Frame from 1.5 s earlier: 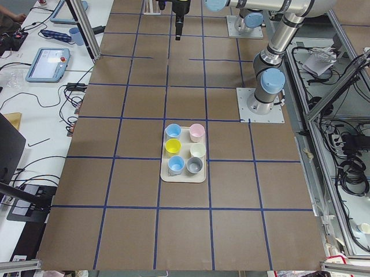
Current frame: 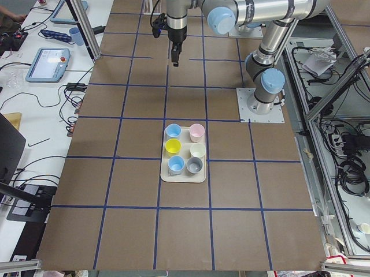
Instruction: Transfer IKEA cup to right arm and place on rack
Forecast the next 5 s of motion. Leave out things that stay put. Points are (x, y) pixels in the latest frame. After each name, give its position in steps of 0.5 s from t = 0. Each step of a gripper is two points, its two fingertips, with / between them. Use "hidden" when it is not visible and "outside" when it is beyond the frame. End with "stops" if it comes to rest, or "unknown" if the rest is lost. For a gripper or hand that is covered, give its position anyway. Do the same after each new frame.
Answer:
robot's left gripper: (176, 66)/(179, 53) (171, 107)/(177, 92) (164, 141)/(170, 125) (167, 159)/(172, 143) (169, 160)/(174, 144) stops

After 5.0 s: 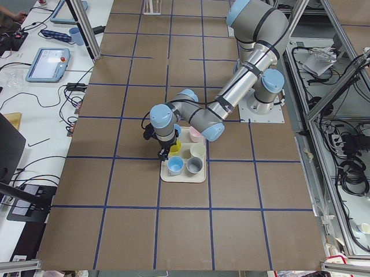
yellow cup: (173, 148) (173, 148) (174, 148) (174, 148) (170, 146) (168, 111) (166, 72) (166, 37) (170, 9) (176, 5) (182, 1)
robot's left gripper: (167, 159)/(175, 145) (168, 159)/(175, 147) (170, 157)/(174, 151) (171, 154)/(171, 153) (167, 152)/(168, 152) (161, 132)/(161, 131) (162, 88)/(162, 87) (167, 46)/(167, 45) (171, 17)/(171, 16) (179, 6)/(179, 5) outside

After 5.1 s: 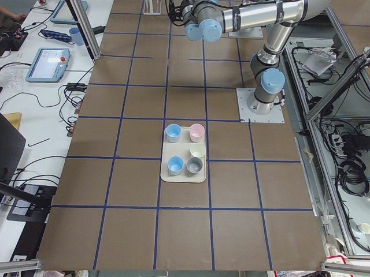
robot's left gripper: outside outside outside outside outside outside outside outside outside outside (181, 10)/outside

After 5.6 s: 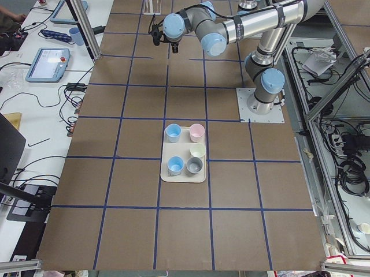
robot's left gripper: (175, 48)/(174, 33) (170, 55)/(172, 44) (173, 50)/(174, 39) (173, 51)/(175, 39) (175, 51)/(177, 39) (176, 51)/(177, 39) (174, 50)/(176, 38) (171, 48)/(172, 36) stops

